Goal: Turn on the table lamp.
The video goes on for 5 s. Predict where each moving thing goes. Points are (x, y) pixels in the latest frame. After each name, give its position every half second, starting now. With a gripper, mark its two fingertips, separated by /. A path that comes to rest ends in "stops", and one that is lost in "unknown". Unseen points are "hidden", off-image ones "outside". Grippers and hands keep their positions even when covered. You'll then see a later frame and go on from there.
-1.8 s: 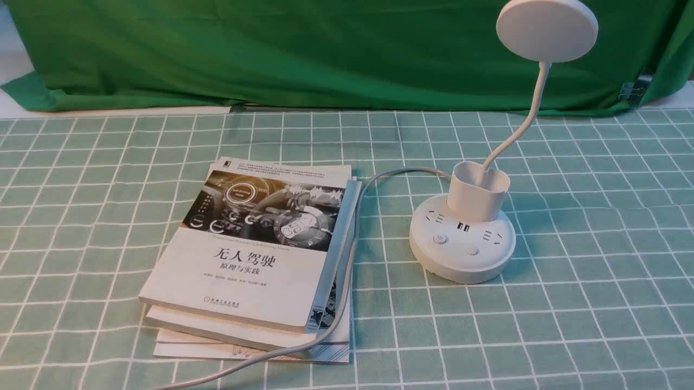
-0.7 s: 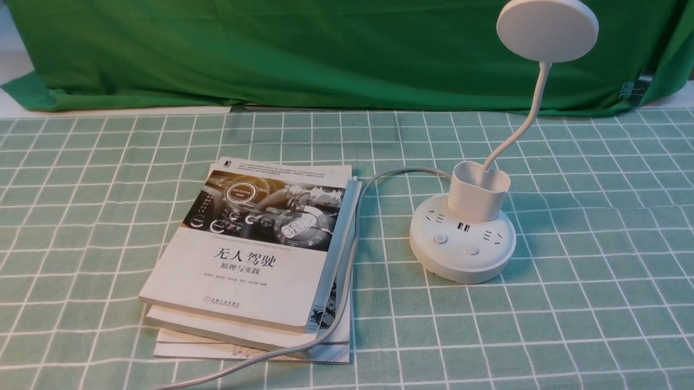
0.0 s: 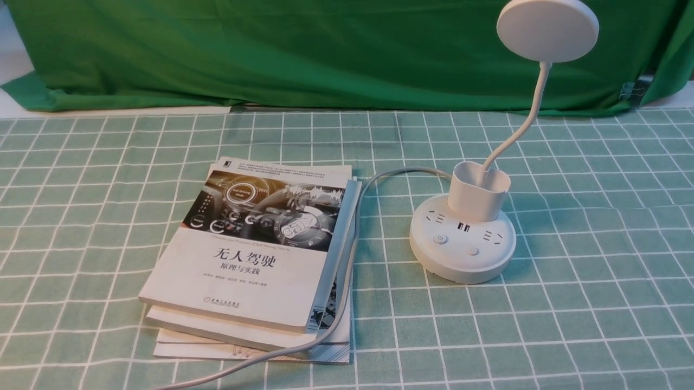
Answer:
robot's right gripper: outside outside outside (527, 255)/(529, 254) (488, 242)/(490, 241) (474, 244)/(475, 243) (473, 240)/(475, 239) (473, 240)/(475, 239) (473, 242)/(475, 241) (457, 248)/(459, 247) (474, 235)/(476, 234)

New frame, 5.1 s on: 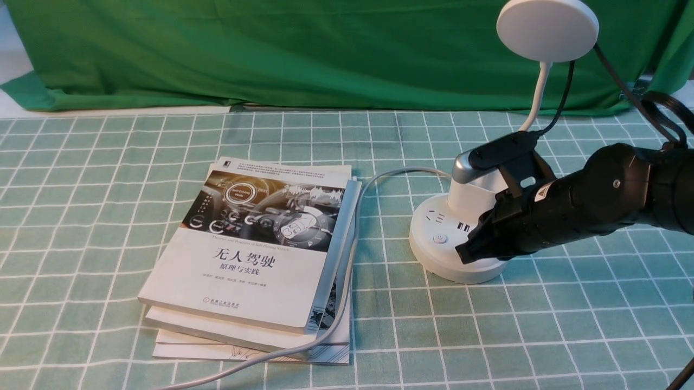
robot's right gripper: (474, 238)/(476, 237) (472, 247)/(474, 246) (472, 241)/(474, 240) (472, 243)/(474, 242) (470, 244)/(472, 243) (473, 229)/(476, 228) (560, 226)/(565, 224) outside outside outside outside

